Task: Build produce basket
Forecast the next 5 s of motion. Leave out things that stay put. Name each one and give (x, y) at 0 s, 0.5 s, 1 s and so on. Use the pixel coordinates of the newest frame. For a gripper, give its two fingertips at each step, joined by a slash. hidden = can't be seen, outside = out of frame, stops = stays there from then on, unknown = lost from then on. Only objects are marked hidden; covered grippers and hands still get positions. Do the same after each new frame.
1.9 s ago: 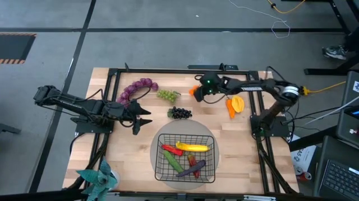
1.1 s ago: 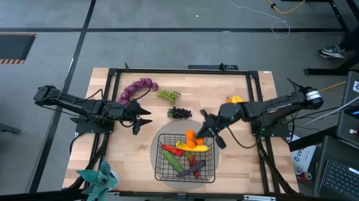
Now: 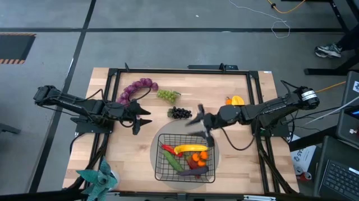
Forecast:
black grape bunch: (179, 113) (179, 113) (179, 113) (179, 113) hidden hidden (178, 142) (176, 146) (178, 149) stops
robot's left gripper: (151, 114)/(152, 121) (151, 114)/(152, 121) (151, 114)/(152, 121) (151, 114)/(152, 121) (151, 114)/(152, 121) (151, 114)/(152, 121) (151, 114)/(152, 121) (151, 114)/(152, 121) (151, 114)/(152, 121) (151, 114)/(152, 121) (157, 101)/(160, 107)
robot's right gripper: (188, 135)/(186, 127) (183, 110)/(185, 104) (178, 116)/(179, 111) (178, 118)/(179, 113) (178, 110)/(178, 109) (178, 108)/(178, 107) (181, 144)/(180, 142) (179, 147)/(177, 141) (174, 136)/(173, 125) (179, 111)/(181, 102) (206, 99)/(210, 91)

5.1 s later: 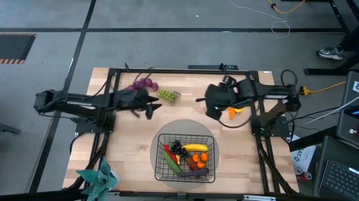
green grape bunch: (168, 95) (168, 95) (168, 96) (168, 96) (169, 97) (174, 102) (179, 141) (178, 156) (169, 165) stops
robot's left gripper: (160, 100)/(162, 105) (163, 93)/(165, 100) (166, 90)/(167, 97) (165, 97)/(165, 103) (166, 101)/(166, 102) (172, 106)/(172, 107) (176, 146)/(175, 147) (178, 154)/(175, 160) (177, 152)/(175, 158) (171, 130)/(170, 135) (159, 104)/(161, 110)
robot's right gripper: (210, 100)/(214, 92) (222, 113)/(228, 106) (212, 128)/(217, 122) (211, 128)/(216, 121) (211, 127)/(216, 120) (212, 116)/(218, 110) (224, 106)/(232, 101) (223, 108)/(230, 103) (223, 108)/(230, 103) (222, 108)/(229, 104) (224, 106)/(231, 103)

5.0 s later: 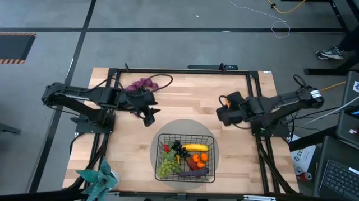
yellow starfruit: hidden (238, 104) (236, 104) (235, 104) (231, 103) (208, 106) (201, 119) (200, 135) (199, 147) stops
orange pepper: (231, 108) (231, 108) (230, 108) (230, 108) (222, 111) (214, 113) stops
robot's right gripper: (224, 106)/(231, 103) (237, 104)/(245, 103) (235, 104)/(243, 103) (232, 102)/(238, 101) (232, 102)/(232, 102) (209, 100)/(209, 100) (203, 134)/(203, 133) (199, 145)/(199, 142) (197, 140)/(198, 135) (208, 114)/(212, 110) (212, 112)/(217, 109)

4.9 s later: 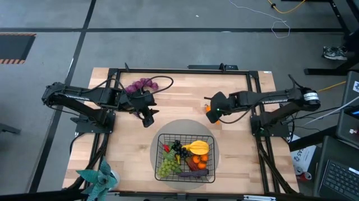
orange pepper: (213, 114) (213, 114) (214, 113) (214, 113) (199, 104) (194, 128) (195, 143) (192, 152) (192, 158) (193, 163) (194, 167)
robot's right gripper: (213, 112)/(217, 109) (210, 115)/(214, 113) (216, 119)/(220, 117) (215, 117)/(217, 116) (201, 108)/(202, 108) (192, 129)/(192, 128) (198, 150)/(198, 149) (198, 151)/(198, 148) (196, 149)/(197, 143) (195, 133)/(196, 128) (203, 121)/(203, 117)

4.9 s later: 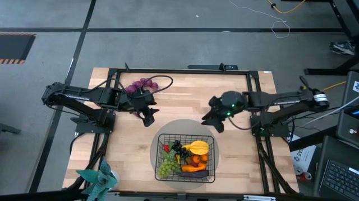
robot's left gripper: (158, 104)/(160, 110) (158, 104)/(160, 110) (158, 104)/(160, 110) (158, 104)/(160, 110) (158, 104)/(160, 110) (157, 104)/(160, 110) (158, 104)/(160, 110) (148, 90)/(152, 94) (136, 87)/(141, 90) (132, 104)/(136, 109) (133, 113)/(134, 119)
robot's right gripper: (201, 123)/(202, 119) (218, 109)/(218, 103) (224, 116)/(223, 111) (228, 120)/(227, 115) (227, 121)/(226, 116) (226, 120)/(225, 114) stops

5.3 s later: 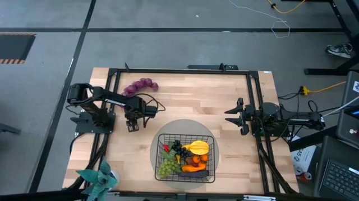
string of purple onions: (135, 93) (135, 92) (135, 92) (135, 91) (136, 90) (133, 97) (134, 99) (146, 97) (161, 117) (177, 143) (188, 159)
robot's left gripper: (128, 116)/(129, 121) (130, 112)/(130, 118) (134, 113)/(134, 118) (139, 111)/(139, 116) (138, 110)/(139, 115) (140, 113)/(141, 115) (150, 111)/(150, 111) (167, 97)/(167, 97) (178, 108)/(178, 108) (182, 158)/(182, 158) (186, 182)/(186, 182)

